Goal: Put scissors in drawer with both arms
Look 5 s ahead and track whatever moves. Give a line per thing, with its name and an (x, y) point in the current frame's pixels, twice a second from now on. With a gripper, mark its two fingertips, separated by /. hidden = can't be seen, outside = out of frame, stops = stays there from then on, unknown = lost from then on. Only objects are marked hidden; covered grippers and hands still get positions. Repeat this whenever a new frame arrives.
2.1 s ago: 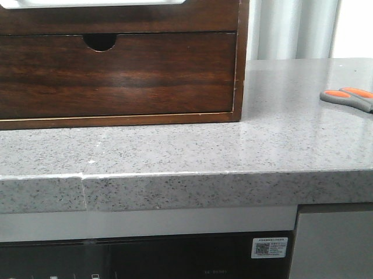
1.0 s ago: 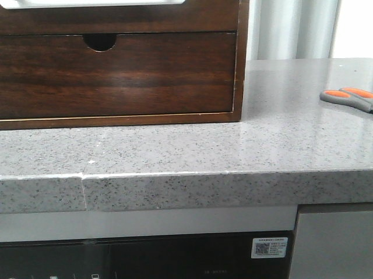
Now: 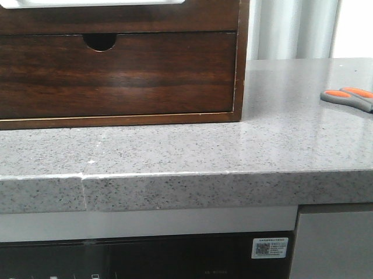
wooden drawer with white handle: (117, 16) (117, 16) (117, 16) (117, 16) (117, 16) (117, 16) (117, 16) (118, 15) (123, 19) (126, 20) (128, 23)
left gripper: outside outside outside outside outside (64, 15)/(57, 21) (73, 0)/(75, 6) (64, 0)/(66, 3) (32, 0)/(34, 5) (15, 0)/(17, 4) (13, 1)/(16, 9)

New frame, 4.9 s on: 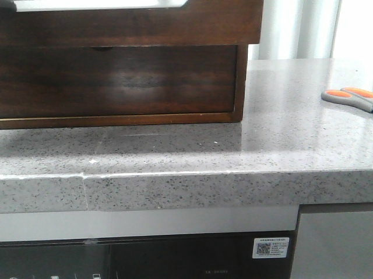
grey and orange scissors: (353, 99) (353, 99) (353, 99) (353, 99) (353, 99) (353, 99) (352, 99) (351, 44) hidden hidden hidden
right gripper: outside outside outside outside (367, 95)/(372, 90) (365, 112)/(372, 106) (366, 114)/(372, 108) (368, 59)/(372, 56) outside outside outside

